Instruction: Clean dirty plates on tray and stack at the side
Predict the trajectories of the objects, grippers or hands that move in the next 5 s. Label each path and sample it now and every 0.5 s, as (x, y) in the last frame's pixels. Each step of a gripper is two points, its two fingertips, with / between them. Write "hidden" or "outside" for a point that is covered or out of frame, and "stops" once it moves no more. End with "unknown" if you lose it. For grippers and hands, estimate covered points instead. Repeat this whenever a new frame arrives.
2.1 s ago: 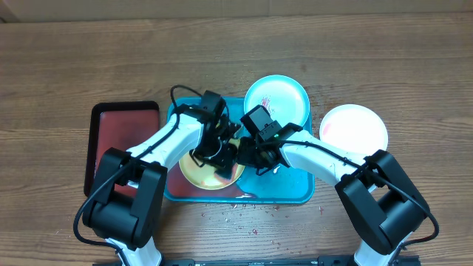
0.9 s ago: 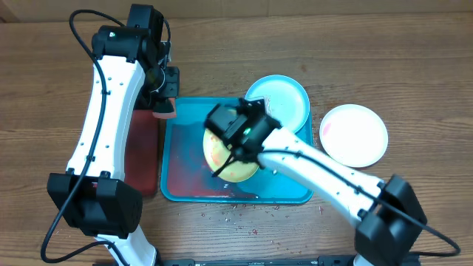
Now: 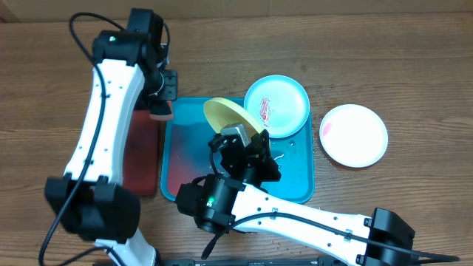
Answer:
yellow plate: (234, 123) (220, 122) (247, 119) (349, 108) (359, 135) (353, 136) stops
light blue plate: (276, 106) (276, 106) (276, 106) (276, 106) (276, 106) (276, 106) (270, 115) (252, 136) (246, 144) (240, 142) (223, 150)
pink and green sponge: (161, 108) (133, 100) (135, 102) (136, 101) (138, 101) (141, 103) (144, 104) (144, 104) (145, 104) (156, 107) (194, 125)
robot's left gripper: (162, 99)/(162, 99) (132, 101)/(132, 101) (133, 102)/(134, 102) (136, 100)/(136, 100) (136, 100)/(137, 100) (141, 100)/(141, 100) (144, 98)/(144, 98) (144, 98)/(144, 98) (146, 98)/(146, 98) (153, 99)/(153, 99) (199, 115)/(199, 116)
robot's right gripper: (268, 132)/(269, 132) (256, 136)/(256, 136) (282, 114)/(282, 114) (389, 131)/(389, 131) (376, 138)/(391, 150) (305, 110)/(320, 118) (293, 125)/(304, 131) (273, 156)/(282, 158) (268, 137)/(290, 136) (273, 138)/(273, 138) (256, 154)/(256, 154)

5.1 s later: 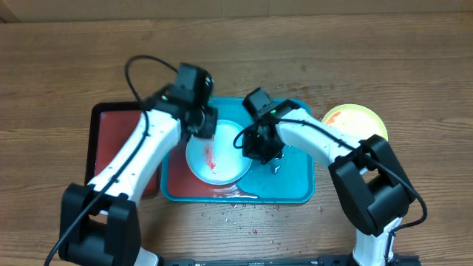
light blue plate: (220, 152) (219, 152) (218, 152) (217, 157) (214, 160) (210, 162) (210, 164) (209, 161) (239, 143) (269, 124) (268, 111)
pink and green sponge: (203, 129) (208, 139) (213, 148) (203, 161) (195, 163) (191, 158) (198, 165) (188, 149) (183, 127) (177, 105) (182, 109)
robot's left gripper: (205, 123)/(205, 123) (202, 151)/(202, 151) (218, 153)/(218, 153) (188, 149)/(188, 149) (220, 157)/(220, 157) (183, 157)/(183, 157) (224, 162)/(224, 162) (178, 147)/(178, 147) (169, 86)/(170, 86) (178, 97)/(178, 97) (187, 104)/(187, 104)
robot's right gripper: (253, 157)/(253, 157) (251, 158)/(251, 158) (251, 158)/(251, 158) (249, 158)/(249, 158) (249, 160)/(249, 160) (243, 162)/(243, 162) (243, 164)/(243, 164) (243, 164)/(243, 164) (266, 153)/(266, 153) (305, 118)/(305, 118) (309, 120)/(309, 120)

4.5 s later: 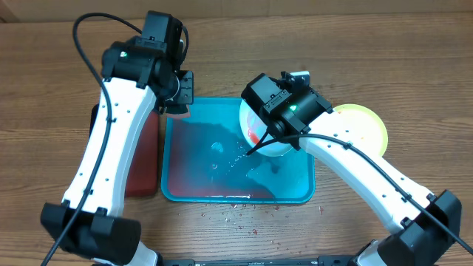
light blue plate: (269, 124) (268, 111) (267, 99) (267, 93) (262, 109) (306, 116) (355, 118) (355, 132) (354, 136) stops
pink and green sponge: (177, 105) (182, 109) (186, 112) (186, 112) (187, 111) (170, 115) (145, 127) (130, 142) (122, 148) (125, 152) (126, 152)
robot's left gripper: (178, 97)/(178, 97) (187, 104)/(187, 104) (188, 104)/(188, 104) (188, 104)/(188, 104) (188, 102)/(188, 102) (181, 105)/(181, 105) (140, 115)/(141, 115) (131, 133)/(131, 133) (113, 143)/(114, 143) (110, 155)/(132, 145) (80, 119)/(117, 99)
robot's right gripper: (305, 118)/(305, 118) (309, 120)/(309, 120) (301, 112)/(301, 112) (304, 101)/(304, 101) (296, 120)/(297, 120) (345, 119)/(345, 119) (380, 145)/(381, 145) (371, 147)/(384, 160) (328, 112)/(357, 128) (306, 118)/(339, 129) (323, 96)/(362, 107)

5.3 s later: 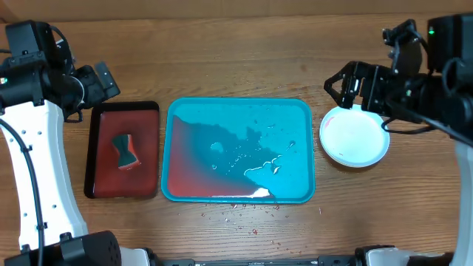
robot's left gripper: (75, 107)/(113, 86) (76, 107)/(114, 86) (77, 107)/(115, 86) (77, 107)/(114, 86) (77, 107)/(114, 86) (77, 106)/(115, 85) (39, 112)/(97, 98) (118, 139)/(162, 142) (125, 157)/(164, 155) stops
robot's right gripper: (327, 86)/(366, 96) (332, 73)/(373, 78) (337, 97)/(384, 79) (321, 156)/(360, 140) (319, 160)/(357, 145) stops

